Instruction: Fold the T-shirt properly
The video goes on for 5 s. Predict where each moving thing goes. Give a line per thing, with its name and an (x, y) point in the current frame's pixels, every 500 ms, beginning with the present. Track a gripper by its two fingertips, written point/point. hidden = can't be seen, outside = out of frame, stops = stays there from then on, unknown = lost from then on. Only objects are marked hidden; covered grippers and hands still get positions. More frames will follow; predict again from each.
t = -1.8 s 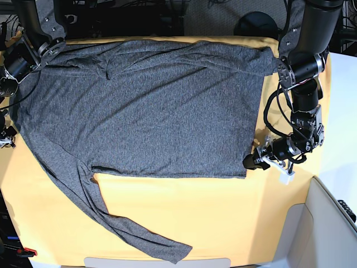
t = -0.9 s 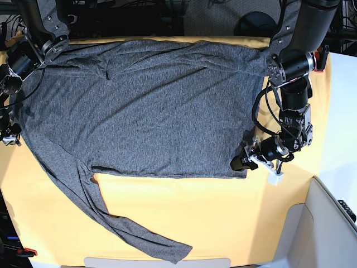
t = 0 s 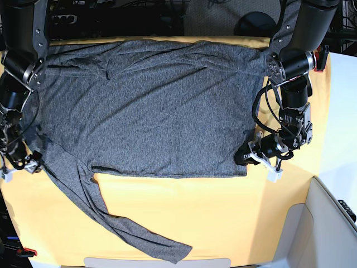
grey long-sleeved T-shirt: (137, 116) (138, 116) (138, 116) (138, 116) (138, 116) (138, 114) (137, 111) stops
robot's left gripper: (236, 161)/(235, 161) (235, 160)/(235, 160) (236, 159)/(235, 159) (236, 159)/(235, 159) (236, 160)/(235, 160) (244, 155)/(244, 155) (257, 146)/(256, 146) (251, 136)/(250, 136) (241, 135)/(240, 134) (241, 135)/(240, 134) (240, 132)/(239, 131)
robot's right gripper: (42, 168)/(30, 160) (48, 165)/(36, 159) (45, 161)/(34, 153) (49, 161)/(42, 157) (47, 154)/(44, 153) (43, 150)/(41, 149) (36, 154)/(33, 153) (29, 141)/(23, 140) (58, 162)/(49, 160) (41, 164)/(33, 160) (56, 158)/(45, 153)

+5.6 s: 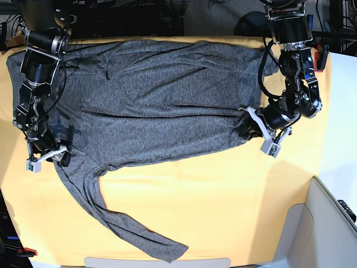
grey long-sleeved T-shirt: (136, 109) (136, 109) (137, 108) (135, 99) (132, 94) (131, 88) stops
robot's left gripper: (241, 134)/(240, 134) (241, 135)/(240, 135) (241, 145)/(241, 144) (241, 134)/(241, 133) (251, 117)/(250, 117) (258, 117)/(257, 116) (258, 100)/(255, 98) (267, 100)/(258, 95) (271, 108)/(261, 103) (277, 114)/(267, 110) (277, 114)/(267, 110)
robot's right gripper: (69, 160)/(58, 156) (65, 156)/(64, 155) (55, 159)/(54, 158) (36, 139)/(35, 139) (36, 117)/(35, 117) (38, 99)/(37, 100) (44, 93)/(35, 93) (41, 96)/(29, 96) (19, 125)/(7, 122) (60, 164)/(50, 160) (94, 173)/(83, 170)

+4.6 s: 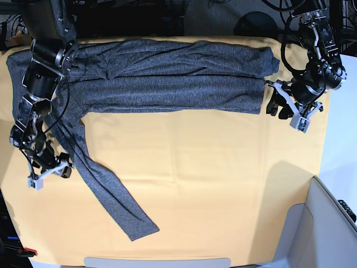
grey long-sleeved T-shirt: (129, 87) (129, 87) (129, 87) (133, 84) (135, 82) stops
robot's left gripper: (277, 115)/(267, 110) (277, 115)/(267, 111) (277, 117)/(267, 112) (277, 122)/(267, 118) (276, 121)/(266, 117) (276, 121)/(266, 116) (276, 120)/(266, 116) (276, 120)/(266, 116) (276, 121)/(266, 116) (276, 121)/(266, 117) (274, 116)/(265, 112)
robot's right gripper: (69, 170)/(58, 166) (97, 173)/(86, 170) (92, 168)/(91, 168) (101, 135)/(100, 136) (129, 93)/(128, 94) (153, 84)/(152, 84) (159, 85)/(143, 96) (139, 137)/(122, 135) (108, 138)/(99, 128) (115, 146)/(106, 136) (117, 147)/(108, 135)

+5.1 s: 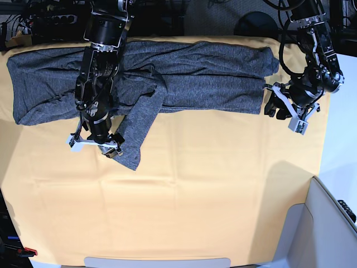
robot's left gripper: (275, 116)/(265, 112) (275, 119)/(265, 115) (275, 120)/(265, 116) (281, 120)/(272, 116) (298, 123)/(288, 120) (299, 123)/(289, 120) (302, 117)/(292, 115) (296, 93)/(287, 92) (274, 89)/(266, 88) (262, 88)/(253, 85) (261, 88)/(251, 84)
robot's right gripper: (118, 148)/(110, 136) (134, 151)/(124, 140) (151, 143)/(150, 143) (240, 113)/(239, 114) (239, 98)/(239, 98) (252, 68)/(246, 80) (256, 101)/(245, 114) (154, 147)/(137, 149) (81, 133)/(66, 129) (73, 129)/(59, 124) (75, 125)/(61, 120)

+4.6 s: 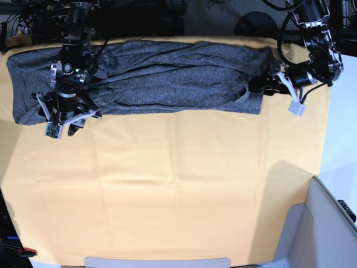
grey long-sleeved T-shirt: (138, 79) (138, 79) (137, 79) (136, 79) (129, 79) (114, 79) (100, 80) (95, 80) (93, 80) stops
robot's left gripper: (261, 89)/(252, 86) (259, 82)/(250, 79) (245, 81)/(236, 78) (240, 80)/(237, 78) (228, 89)/(227, 89) (176, 90)/(175, 89) (137, 96)/(137, 95) (117, 92)/(116, 91) (110, 96)/(109, 95) (107, 105)/(106, 105) (99, 89)/(94, 84)
robot's right gripper: (74, 129)/(59, 124) (75, 125)/(61, 120) (77, 121)/(63, 117) (77, 121)/(63, 116) (37, 114)/(25, 106) (17, 94)/(7, 85) (16, 89)/(6, 80) (16, 89)/(6, 80) (19, 88)/(9, 79) stops

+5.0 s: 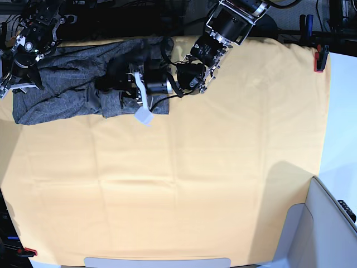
robot's left gripper: (102, 90)/(97, 86) (88, 91)/(84, 85) (90, 94)/(85, 88) (122, 110)/(122, 110) (129, 84)/(128, 83) (111, 61)/(110, 60) (101, 59)/(100, 59) (116, 76)/(116, 75) (142, 74)/(142, 74) (144, 76)/(144, 75) (139, 65)/(139, 65)
robot's right gripper: (19, 88)/(9, 78) (22, 84)/(12, 75) (22, 84)/(12, 75) (24, 83)/(14, 74) (28, 85)/(19, 76) (28, 85)/(19, 75) (28, 85)/(19, 76) (59, 116)/(44, 112) (107, 105)/(107, 105) (109, 81)/(109, 81) (70, 97)/(70, 97)

